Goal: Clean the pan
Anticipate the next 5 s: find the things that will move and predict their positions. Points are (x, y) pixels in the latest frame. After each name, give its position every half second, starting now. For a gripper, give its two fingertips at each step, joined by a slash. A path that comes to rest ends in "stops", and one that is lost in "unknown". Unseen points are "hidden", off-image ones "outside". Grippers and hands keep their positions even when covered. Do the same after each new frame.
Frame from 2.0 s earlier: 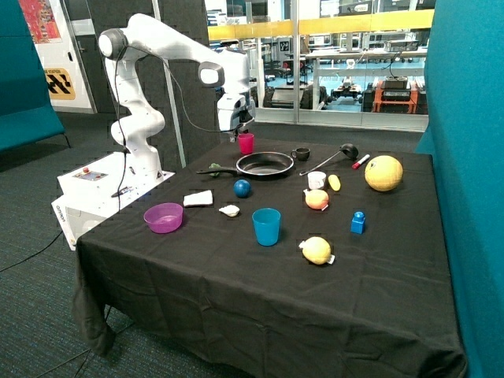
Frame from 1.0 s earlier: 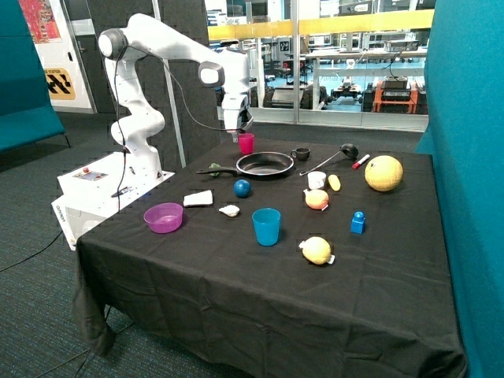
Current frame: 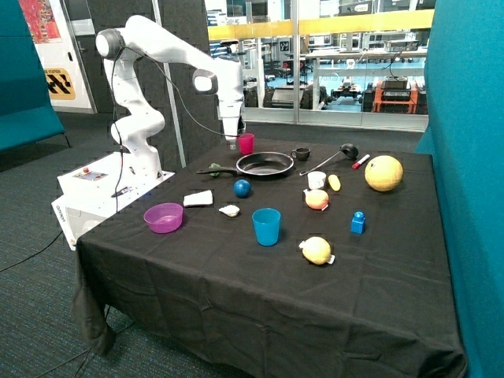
gripper: (234, 148)/(235, 141) (227, 156)/(229, 148) (220, 165)/(223, 156) (214, 174)/(218, 165) (206, 184)/(211, 174) (200, 190)/(205, 180) (199, 194)/(203, 184) (197, 196)/(201, 187) (197, 199)/(202, 188) (196, 203)/(202, 192) (197, 206)/(202, 195)

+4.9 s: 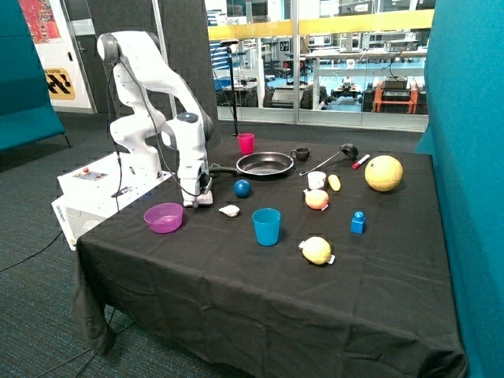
white sponge: (198, 199) (198, 199) (199, 200) (199, 198) (199, 194) (203, 187) (212, 176) (223, 166) (232, 159) (238, 155) (245, 152)
gripper: (196, 205)/(202, 194) (197, 207)/(202, 197) (199, 204)/(202, 199) (200, 201)/(202, 197) (201, 196)/(201, 196) (204, 190)/(204, 190) (214, 179)/(214, 178) (226, 167)/(226, 167) (235, 160)/(235, 160) (242, 156)/(242, 156) (249, 153)/(249, 153)

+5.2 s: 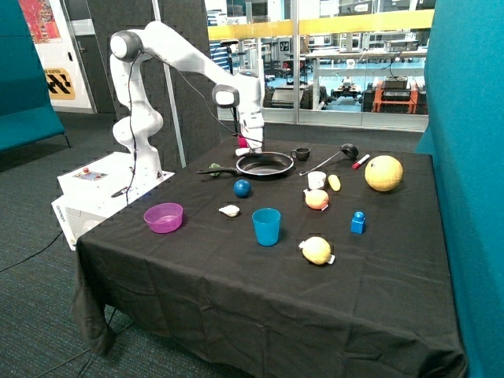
white sponge: (248, 151) (255, 152) (258, 156) (258, 162) (257, 166) (256, 167) (257, 165) (260, 163) (264, 162) (268, 164) (269, 166)
gripper: (252, 152)/(252, 152) (259, 152)/(259, 152) (262, 157)/(262, 157) (262, 163)/(262, 162) (260, 167)/(260, 167) (259, 168)/(259, 168) (260, 167)/(259, 167) (262, 162)/(262, 162) (268, 162)/(268, 162) (272, 164)/(272, 164) (275, 167)/(275, 167)

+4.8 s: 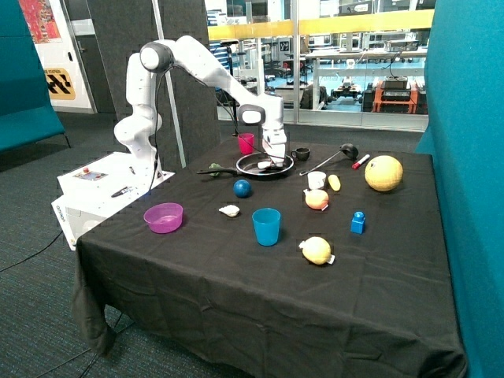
white sponge: (270, 165) (267, 167) (263, 170) (257, 168) (255, 165) (257, 163) (262, 163) (267, 162) (269, 164) (269, 167) (264, 169)
gripper: (274, 166)/(274, 166) (274, 170)/(274, 170) (267, 172)/(267, 172) (260, 170)/(260, 170) (257, 167)/(257, 167) (259, 162)/(259, 162) (266, 161)/(266, 161) (271, 163)/(270, 163) (274, 166)/(274, 166) (272, 169)/(272, 169) (268, 172)/(268, 171)

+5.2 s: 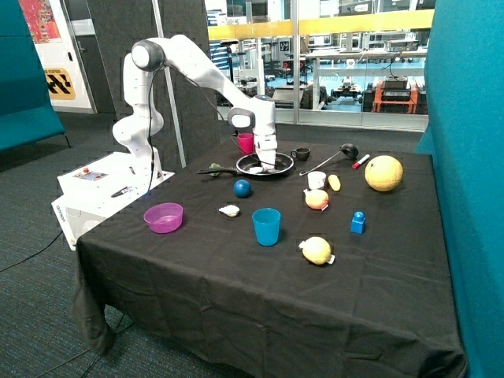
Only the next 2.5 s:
white sponge: (262, 170) (260, 169) (261, 166) (262, 162) (262, 156) (257, 149)
gripper: (266, 172)/(266, 172) (263, 171)/(263, 171) (264, 169)/(264, 168) (266, 164)/(266, 164) (266, 157)/(266, 157) (260, 150)/(260, 150)

